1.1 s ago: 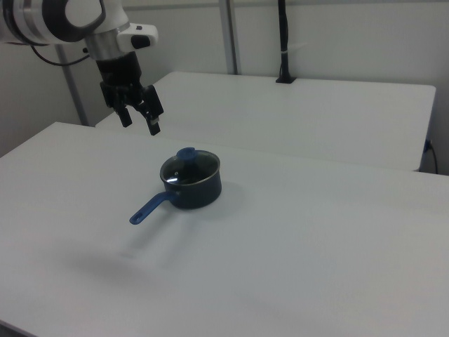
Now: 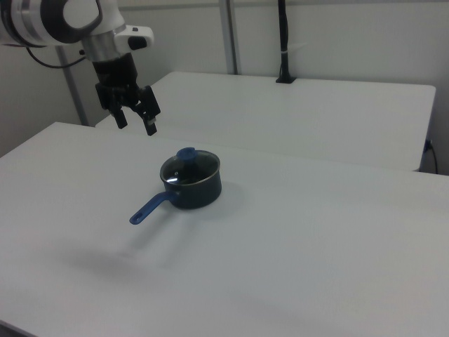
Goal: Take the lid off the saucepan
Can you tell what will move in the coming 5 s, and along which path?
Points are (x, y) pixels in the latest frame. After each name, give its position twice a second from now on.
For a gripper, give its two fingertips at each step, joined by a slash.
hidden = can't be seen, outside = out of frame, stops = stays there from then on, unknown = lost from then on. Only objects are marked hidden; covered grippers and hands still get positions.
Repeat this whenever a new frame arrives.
glass lid with blue knob: (189, 166) (189, 166) (189, 166) (190, 166) (190, 165) (190, 164) (188, 159) (184, 169) (172, 219) (189, 248) (206, 264)
gripper: (153, 134)/(126, 128) (172, 136)/(145, 130) (183, 147)/(165, 134) (190, 155)/(177, 140) (193, 163)/(182, 148) (194, 163)/(185, 153) (195, 154)/(187, 144) (183, 154)/(173, 146) (176, 210)/(156, 204) (202, 251)/(182, 245) (215, 258)/(194, 250)

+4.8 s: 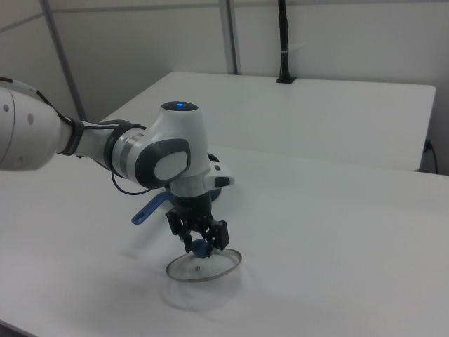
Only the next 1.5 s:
gripper: (212, 259)/(192, 252) (220, 242)/(190, 231) (198, 181)/(169, 170) (160, 139)/(131, 131)

